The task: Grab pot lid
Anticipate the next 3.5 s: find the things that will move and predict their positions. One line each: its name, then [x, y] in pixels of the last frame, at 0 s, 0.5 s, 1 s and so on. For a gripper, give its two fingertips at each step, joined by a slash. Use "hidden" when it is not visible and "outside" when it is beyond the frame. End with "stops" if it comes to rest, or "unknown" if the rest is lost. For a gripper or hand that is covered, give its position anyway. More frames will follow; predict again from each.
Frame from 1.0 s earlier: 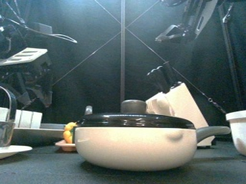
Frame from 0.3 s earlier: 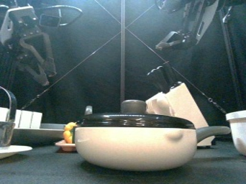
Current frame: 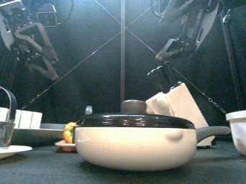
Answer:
left gripper: [55, 62]/[55, 78] [45, 56]/[52, 76] [39, 49]/[55, 69] [38, 46]/[61, 63] [37, 45]/[63, 62] [37, 46]/[62, 63] [36, 48]/[61, 65] [36, 49]/[60, 67]
right gripper: [157, 58]/[160, 59] [153, 70]/[147, 80] [156, 86]/[137, 95] [156, 93]/[131, 101] [147, 98]/[130, 104] [142, 104]/[130, 107] [140, 109]/[130, 110] [138, 114]/[130, 112]

